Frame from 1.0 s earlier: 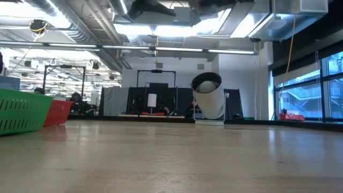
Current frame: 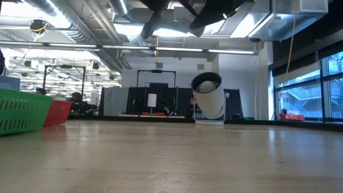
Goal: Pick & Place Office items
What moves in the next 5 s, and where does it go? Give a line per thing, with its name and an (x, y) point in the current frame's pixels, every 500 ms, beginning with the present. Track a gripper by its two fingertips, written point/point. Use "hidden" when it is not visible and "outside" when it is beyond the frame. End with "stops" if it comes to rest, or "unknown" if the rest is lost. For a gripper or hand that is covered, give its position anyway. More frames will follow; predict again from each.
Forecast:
small grey-blue box: (180, 18) (147, 22) (114, 26) (80, 30) (9, 62) (3, 75) (2, 80) (2, 89) stops
robot's left gripper: (187, 33)/(198, 18) (190, 29)/(196, 20) (173, 44)/(180, 37) (81, 36)/(89, 29) outside/(2, 57) outside outside (6, 18)/(12, 10) outside outside outside
robot's right gripper: (192, 28)/(195, 28) (190, 29)/(194, 29) (226, 19)/(222, 31) (258, 24)/(256, 32) (256, 26)/(255, 31) (256, 25)/(256, 32) (254, 26)/(255, 31) (257, 28)/(252, 30) (278, 13)/(267, 29) outside/(271, 3) outside/(276, 16)

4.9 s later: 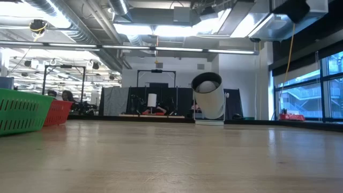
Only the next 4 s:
robot's left gripper: outside outside outside outside outside (98, 14)/(94, 2) (98, 16)/(92, 6) (102, 59)/(102, 51) (102, 59)/(102, 51)
robot's right gripper: outside/(273, 11) outside/(288, 16) outside/(278, 27) (289, 7)/(271, 35) (284, 27)/(269, 53) (284, 28)/(268, 53) (284, 29)/(268, 52) (285, 31)/(268, 49) (285, 31)/(268, 49)

